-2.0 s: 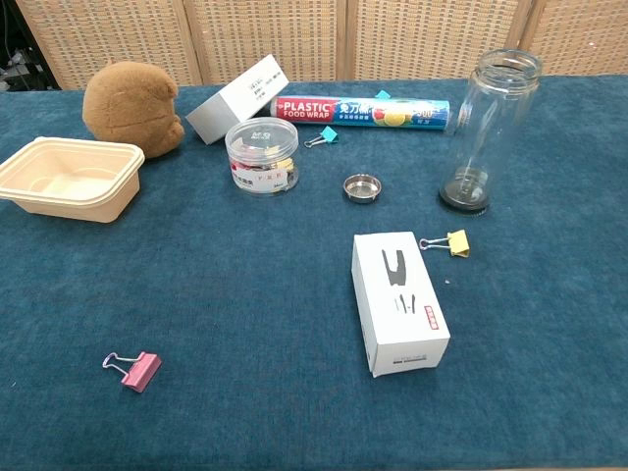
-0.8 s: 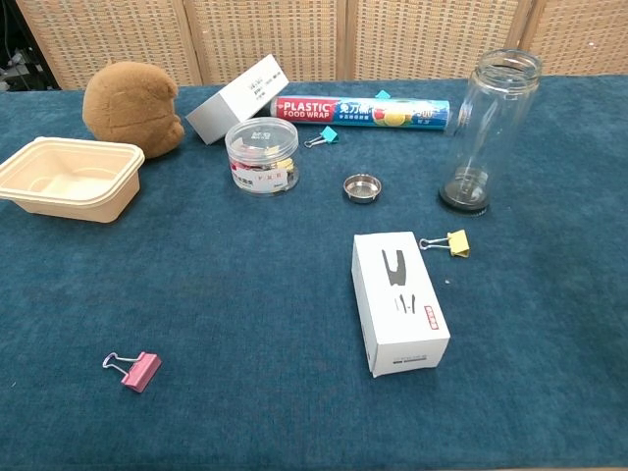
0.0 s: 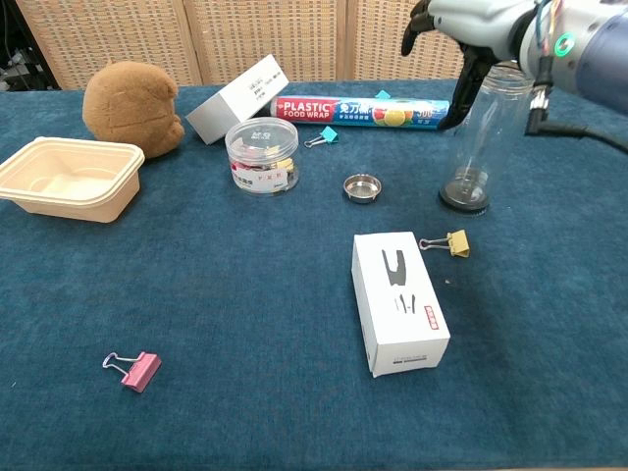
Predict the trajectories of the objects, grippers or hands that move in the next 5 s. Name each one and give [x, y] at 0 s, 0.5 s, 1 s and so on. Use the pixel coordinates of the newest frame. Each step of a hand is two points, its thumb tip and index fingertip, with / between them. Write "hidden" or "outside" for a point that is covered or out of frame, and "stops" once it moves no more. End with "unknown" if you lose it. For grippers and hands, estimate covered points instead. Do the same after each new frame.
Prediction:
round metal tea strainer: [362, 188] [362, 188] [362, 188] [362, 188] [362, 188] [362, 188] [361, 185] [361, 181] [355, 137] [353, 50] [418, 15]
right robot hand: [440, 128]/[404, 54] [411, 163]/[381, 103] [391, 174]/[376, 133] [373, 177]/[366, 145] [362, 175]/[360, 154] [367, 180]/[364, 162] [362, 177]/[361, 172] [360, 174]/[359, 168] [355, 127]/[354, 122] [352, 32]/[352, 28] [423, 3]/[417, 2]

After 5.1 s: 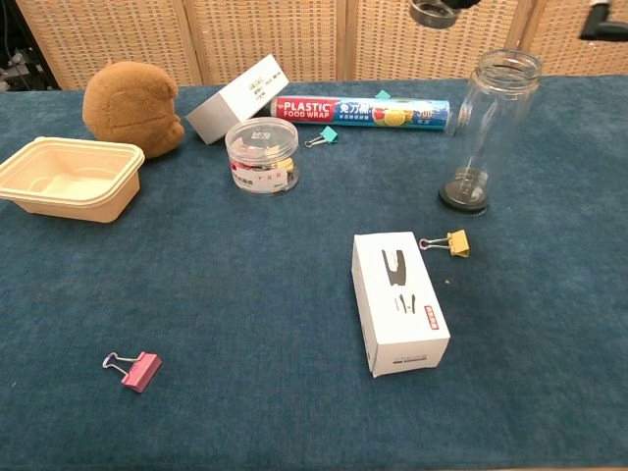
round metal tea strainer: [434, 11] [501, 43] [508, 50] [510, 57] [510, 58] [510, 51] [507, 75] stops
right robot hand: [442, 0]/[434, 0] [501, 23]/[503, 20] [506, 31]/[506, 29] [507, 38]/[505, 37] [506, 39]/[500, 35] [500, 37]/[483, 26] [509, 37]/[479, 20] [540, 42]/[506, 30] [544, 62]/[504, 43] [547, 72]/[510, 59] [534, 78]/[502, 67]

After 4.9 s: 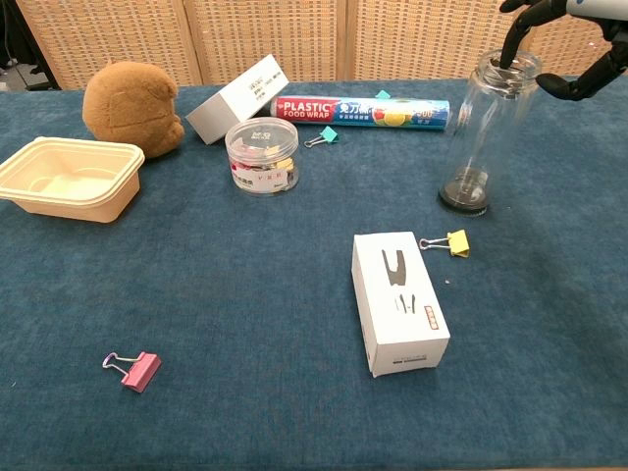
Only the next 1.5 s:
right robot hand: [538, 79]/[504, 68] [521, 77]/[491, 65] [516, 80]/[489, 68] [526, 39]/[486, 24]

